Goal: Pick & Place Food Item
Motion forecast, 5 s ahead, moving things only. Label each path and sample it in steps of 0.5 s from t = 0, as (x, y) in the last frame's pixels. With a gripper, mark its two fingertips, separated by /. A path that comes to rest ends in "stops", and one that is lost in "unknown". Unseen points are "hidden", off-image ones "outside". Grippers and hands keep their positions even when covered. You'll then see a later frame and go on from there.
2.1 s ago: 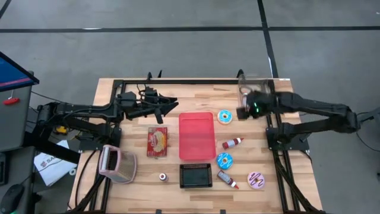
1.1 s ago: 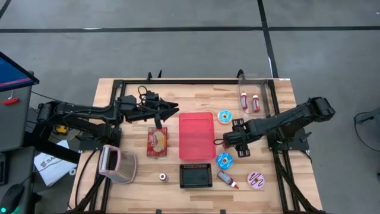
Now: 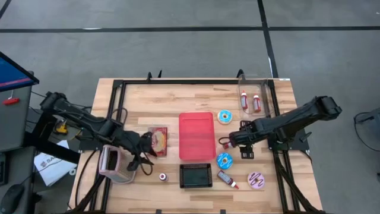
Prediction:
red sauce bottle: (164, 177) (164, 177) (164, 177) (164, 177) (165, 171) (178, 136) (207, 95) (214, 95) (221, 95) (224, 94) (242, 84)
robot's left gripper: (157, 157)/(154, 164) (161, 161)/(156, 171) (163, 168)/(159, 178) (167, 171)/(163, 181) (166, 173)/(164, 177) (177, 131)/(178, 135) (205, 91)/(206, 92) (222, 91)/(223, 92) (222, 94)/(224, 95) (220, 92)/(222, 95) (193, 73)/(198, 81)
robot's right gripper: (241, 148)/(241, 138) (245, 148)/(246, 138) (243, 151)/(243, 141) (244, 152)/(244, 142) (244, 152)/(244, 142) (236, 140)/(238, 130) (232, 109)/(236, 98) (227, 101)/(232, 91) (226, 100)/(232, 91) (228, 98)/(230, 94) (247, 93)/(251, 89)

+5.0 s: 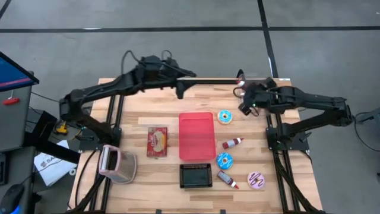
red sauce bottle: (242, 84) (247, 96) hidden hidden (251, 103) stops
robot's left gripper: (193, 73)/(198, 81) (182, 88)/(185, 95) (183, 100)/(185, 107) (184, 105)/(185, 113) (184, 106)/(185, 114) (184, 111)/(185, 119) stops
robot's right gripper: (247, 93)/(251, 89) (250, 103)/(254, 102) (250, 102)/(254, 102) (245, 104)/(250, 104) (246, 103)/(252, 102) (244, 108)/(249, 107) (244, 136)/(244, 133) (244, 144)/(244, 138) (243, 146)/(241, 137) (240, 144)/(239, 136) (237, 145)/(236, 140)

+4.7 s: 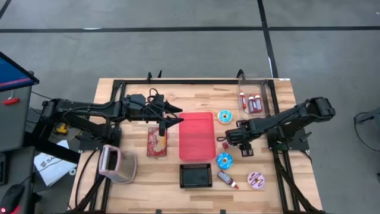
red sauce bottle: (232, 143) (229, 140) (237, 111) (242, 104) (246, 97) (249, 95) stops
blue drizzled donut: (224, 160) (224, 160) (224, 160) (224, 160) (224, 160) (224, 160) (224, 160) (224, 160) (224, 160) (224, 160) (228, 153)
robot's left gripper: (183, 111)/(184, 119) (183, 111)/(184, 119) (183, 110)/(184, 119) (182, 103)/(184, 111) (182, 102)/(184, 110) (182, 102)/(184, 111) (182, 102)/(184, 111) (182, 102)/(184, 111) (183, 105)/(184, 113) (183, 109)/(184, 117) (184, 110)/(184, 118)
robot's right gripper: (241, 145)/(240, 138) (236, 144)/(236, 140) (238, 122)/(241, 119) (255, 95)/(259, 95) (254, 98)/(258, 97) (252, 95)/(260, 94) (246, 127)/(250, 123) (240, 175)/(246, 168) (234, 188)/(240, 181) (232, 190)/(238, 182) (235, 184)/(238, 181)

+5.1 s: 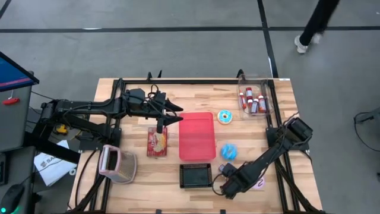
dark-labelled sauce bottle: (228, 174) (229, 167) hidden hidden (251, 94) stops
blue drizzled donut: (229, 152) (236, 143) stops
robot's left gripper: (184, 110)/(184, 118) (184, 110)/(184, 118) (183, 106)/(184, 114) (183, 106)/(184, 115) (183, 107)/(184, 115) (176, 115)/(178, 123) (161, 118)/(163, 124) (155, 119)/(158, 124) (155, 122)/(157, 127) (156, 126)/(158, 130) (157, 130)/(159, 134)
robot's right gripper: (236, 183)/(237, 182) (234, 174)/(235, 173) (243, 112)/(244, 112) (251, 99)/(252, 99) (249, 106)/(253, 106) (247, 97)/(254, 97) (249, 92)/(253, 92) (240, 94)/(242, 93) (238, 97)/(239, 96) (236, 101)/(237, 100) (231, 107)/(232, 105)

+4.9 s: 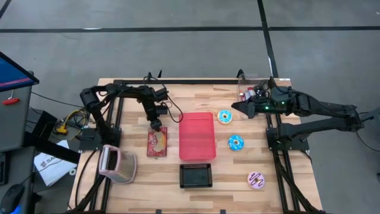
red food box: (157, 142) (158, 137) (158, 131) (161, 127) (178, 131) (190, 135) (196, 142) (198, 144) (195, 139) (199, 130) (199, 134)
robot's left gripper: (157, 129)/(159, 133) (158, 131)/(158, 132) (157, 129)/(157, 129) (153, 119)/(153, 119) (169, 118)/(169, 118) (190, 130)/(190, 130) (197, 137)/(197, 137) (195, 142)/(195, 142) (194, 133)/(194, 133) (197, 119)/(196, 120) (195, 122)/(194, 127)

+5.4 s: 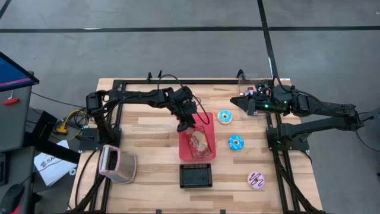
light blue sprinkled donut: (224, 117) (224, 117) (224, 117) (224, 117) (224, 117) (224, 117) (224, 117) (224, 117) (225, 117) (227, 137) (220, 159)
robot's left gripper: (195, 124)/(195, 128) (189, 99)/(190, 105) (174, 98)/(176, 106) (156, 98)/(160, 108) (155, 109)/(158, 118) (157, 113)/(160, 122) (158, 114)/(161, 122) (160, 115)/(162, 124) stops
robot's right gripper: (231, 100)/(232, 99) (231, 102)/(232, 100) (227, 122)/(228, 116) (232, 126)/(233, 116) (227, 126)/(227, 117) (223, 125)/(224, 116) (223, 126)/(224, 118) (222, 125)/(224, 117) (223, 125)/(225, 121) (228, 141)/(229, 137) (221, 171)/(221, 164)

